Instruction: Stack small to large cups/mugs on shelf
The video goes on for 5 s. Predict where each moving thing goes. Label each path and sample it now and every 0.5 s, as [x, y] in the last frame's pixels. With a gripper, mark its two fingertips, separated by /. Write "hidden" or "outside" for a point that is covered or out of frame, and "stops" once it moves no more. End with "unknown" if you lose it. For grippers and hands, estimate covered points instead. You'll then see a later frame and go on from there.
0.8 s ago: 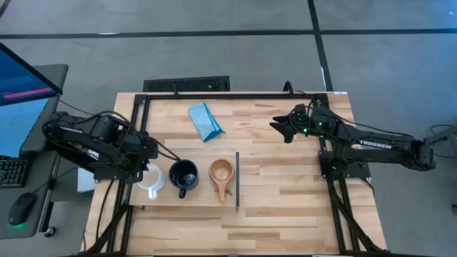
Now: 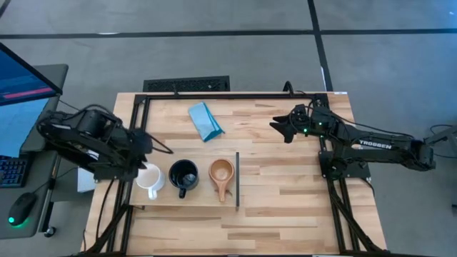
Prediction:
robot's left gripper: [146, 162]/[146, 168] [140, 127]/[142, 133] [133, 105]/[134, 108] [127, 106]/[128, 109] [141, 113]/[142, 115] [145, 123]/[145, 124] [142, 111]/[143, 112] [149, 115]/[149, 115] [162, 122]/[162, 123] [165, 112]/[166, 113] [156, 104]/[157, 105]
robot's right gripper: [269, 123]/[273, 118] [269, 124]/[272, 118] [274, 120]/[276, 113] [288, 121]/[289, 112] [302, 111]/[305, 102] [303, 111]/[307, 103] [303, 106]/[309, 99] [306, 96]/[313, 91] [306, 96]/[313, 91] [305, 97]/[312, 92] [306, 100]/[314, 95]

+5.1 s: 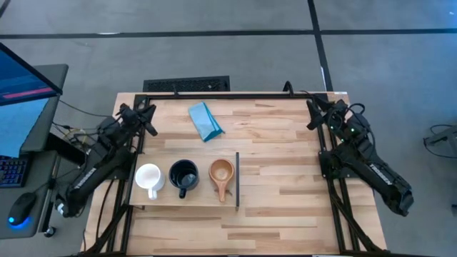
robot's left gripper: [155, 105]/[156, 106] [156, 107]/[157, 107] [161, 111]/[162, 111] stops
robot's right gripper: [306, 101]/[314, 96] [304, 105]/[311, 101] [303, 107]/[310, 103] [300, 111]/[308, 107] stops

